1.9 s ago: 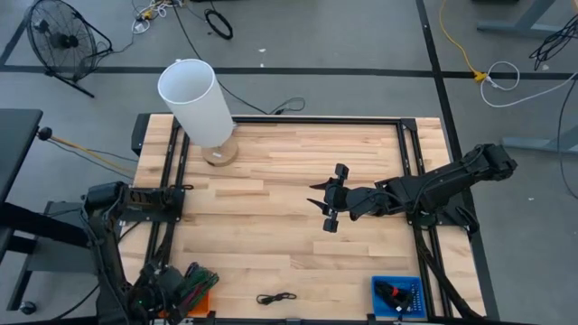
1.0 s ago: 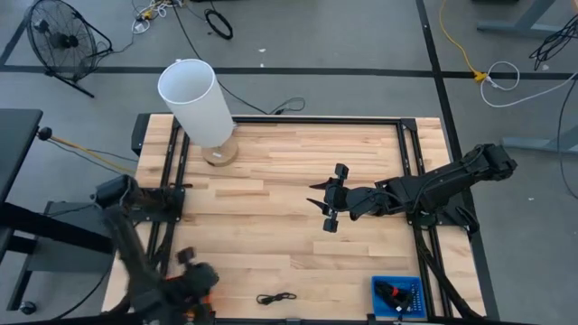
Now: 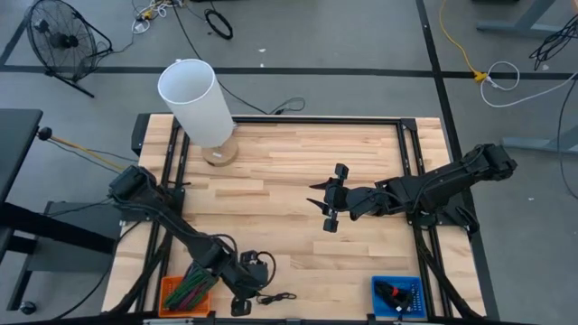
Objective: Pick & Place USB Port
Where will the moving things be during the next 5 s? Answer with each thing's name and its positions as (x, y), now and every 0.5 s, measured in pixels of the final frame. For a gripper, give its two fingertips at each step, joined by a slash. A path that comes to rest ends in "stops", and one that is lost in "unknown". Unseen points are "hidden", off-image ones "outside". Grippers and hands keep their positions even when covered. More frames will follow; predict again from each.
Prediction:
black bundled USB cable: (275, 298) (275, 298) (276, 298) (276, 297) (277, 288) (292, 246) (292, 208) (293, 197) (293, 198) (310, 208) (357, 240)
robot's left gripper: (260, 291)/(260, 296) (264, 288)/(263, 298) (268, 292)/(267, 303) (266, 298)/(266, 299) (270, 288)/(270, 289) (282, 247)/(282, 247) (283, 207)/(283, 207) (286, 201)/(286, 201) (286, 201)/(286, 201) (286, 200)/(286, 204) (282, 205)/(283, 208)
robot's right gripper: (307, 198)/(310, 187) (307, 198)/(310, 187) (307, 198)/(310, 187) (307, 198)/(310, 187) (307, 198)/(310, 187) (307, 198)/(310, 187) (298, 204)/(300, 192) (296, 209)/(296, 195) (296, 202)/(296, 192) (296, 192)/(296, 192) (340, 209)/(340, 209)

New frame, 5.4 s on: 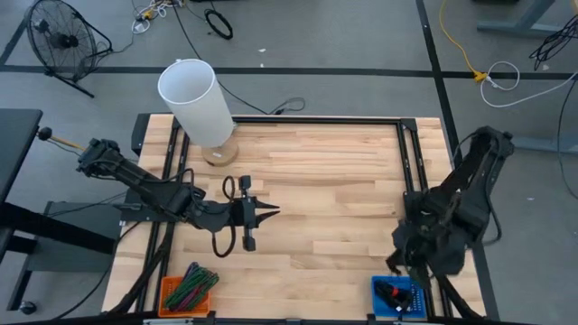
black bundled USB cable: (397, 267) (405, 291) (403, 294) (398, 294) stops
robot's left gripper: (279, 208)/(279, 211) (277, 208)/(278, 211) (276, 208)/(276, 211) (276, 207)/(276, 211) (275, 199)/(276, 203) (292, 175)/(292, 178) (292, 162)/(292, 165) (293, 162)/(292, 164) (291, 160)/(290, 163) (257, 173)/(256, 176) (234, 188)/(233, 191)
robot's right gripper: (386, 262)/(385, 262) (400, 280)/(400, 280) (399, 292)/(400, 291) (391, 290)/(395, 283) (353, 251)/(356, 242) (306, 196)/(308, 188) (300, 151)/(304, 145) (301, 150)/(304, 144) (321, 154)/(324, 149) (348, 171)/(350, 166) (356, 173)/(359, 168)

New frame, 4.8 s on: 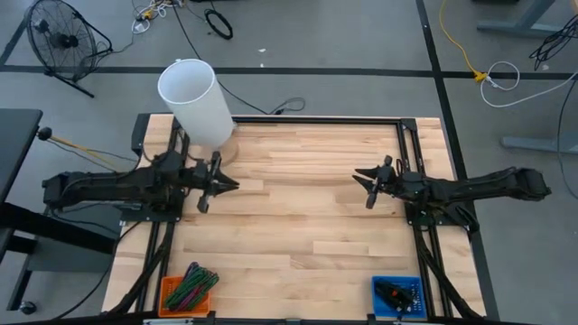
robot's left gripper: (240, 185)/(240, 187) (230, 188)/(230, 191) (214, 187)/(213, 190) (209, 188)/(208, 191) (220, 198)/(219, 200) (222, 193)/(221, 196) (222, 193)/(221, 196) (222, 193)/(221, 196) (221, 197)/(220, 199) (221, 197)/(220, 200) (224, 202)/(223, 205)
robot's right gripper: (352, 175)/(355, 170) (367, 164)/(369, 159) (374, 160)/(375, 155) (374, 160)/(375, 155) (374, 157)/(377, 152) (359, 181)/(360, 176) (359, 196)/(358, 190) (366, 188)/(365, 181) (364, 184)/(364, 178) (361, 188)/(361, 182) (361, 188)/(361, 182)

